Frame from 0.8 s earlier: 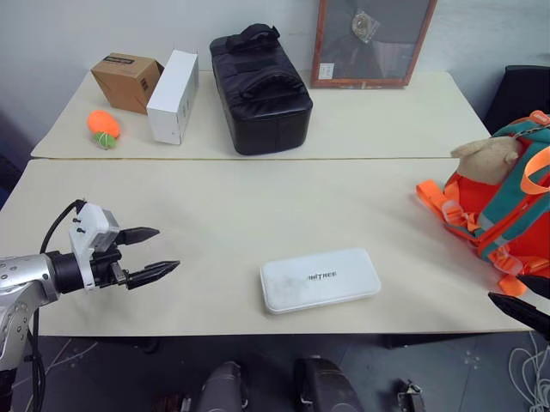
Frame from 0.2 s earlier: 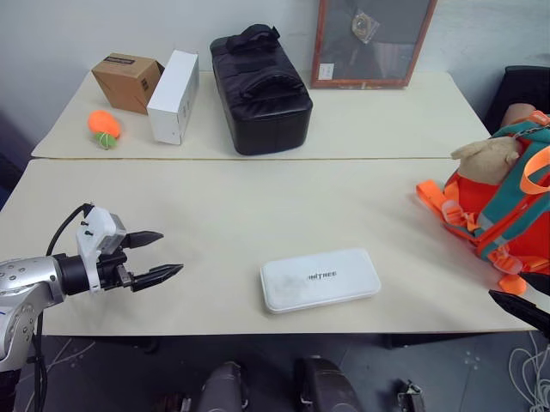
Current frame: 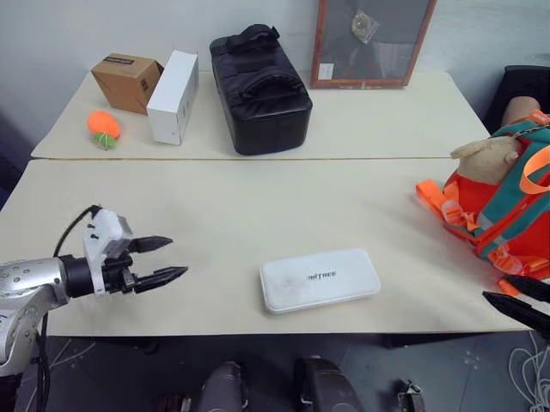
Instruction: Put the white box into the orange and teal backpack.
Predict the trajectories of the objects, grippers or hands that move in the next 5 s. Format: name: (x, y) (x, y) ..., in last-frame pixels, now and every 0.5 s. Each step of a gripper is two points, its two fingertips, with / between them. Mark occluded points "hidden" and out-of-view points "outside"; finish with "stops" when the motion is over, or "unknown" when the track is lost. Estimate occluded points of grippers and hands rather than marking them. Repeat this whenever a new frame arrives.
flat white box with logo: (321, 280) (321, 280) (319, 271) (319, 267) (320, 266) (320, 266) (321, 260) (323, 256) (299, 232) (273, 190) (261, 169)
left gripper: (174, 240)/(189, 268) (245, 282)/(247, 286) (261, 271)/(263, 275) (243, 261)/(246, 269) (234, 261)/(238, 265) (262, 261)/(268, 258) (295, 256)/(301, 251) (303, 257)/(308, 252) (277, 242)/(282, 237) (254, 208)/(258, 202) (245, 190)/(249, 183)
right gripper: (482, 293)/(504, 276) (395, 273)/(398, 270) (381, 278)/(383, 275) (376, 277)/(378, 274) (376, 274)/(378, 271) (376, 275)/(377, 272) (375, 279)/(376, 276) (372, 281)/(374, 278) (410, 284)/(422, 272) (469, 258)/(491, 245) (478, 217)/(498, 212)

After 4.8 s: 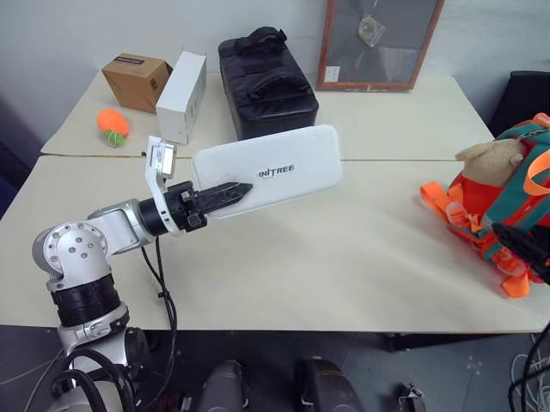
flat white box with logo: (267, 171) (253, 166) (238, 161) (225, 129) (281, 124) (283, 154) (341, 168) hidden hidden hidden hidden
orange and teal backpack: (510, 199) (504, 194) (497, 190) (413, 182) (400, 185) (406, 188) (412, 190) (406, 189) (407, 188) (408, 187) (402, 186)
tan plush keychain: (488, 160) (469, 156) (450, 152) (342, 161) (339, 179) (347, 185) (333, 164) (332, 169) (337, 175) (343, 178) (325, 186)
left gripper: (249, 192)/(253, 185) (238, 187)/(242, 180) (227, 182)/(230, 174) (214, 155)/(217, 147) (260, 149)/(265, 145) (258, 167)/(262, 170) (326, 170)/(327, 177) (325, 163)/(330, 188) (315, 146)/(324, 189) (333, 155)/(338, 192) (321, 173)/(323, 201)
right gripper: (492, 225)/(515, 218) (458, 206)/(473, 202) (425, 188)/(432, 186) (376, 215)/(383, 210) (373, 232)/(380, 227) (380, 235)/(386, 229) (375, 246)/(382, 240) (367, 244)/(374, 238) (360, 241)/(366, 237) (356, 239)/(363, 235) (359, 235)/(366, 231)

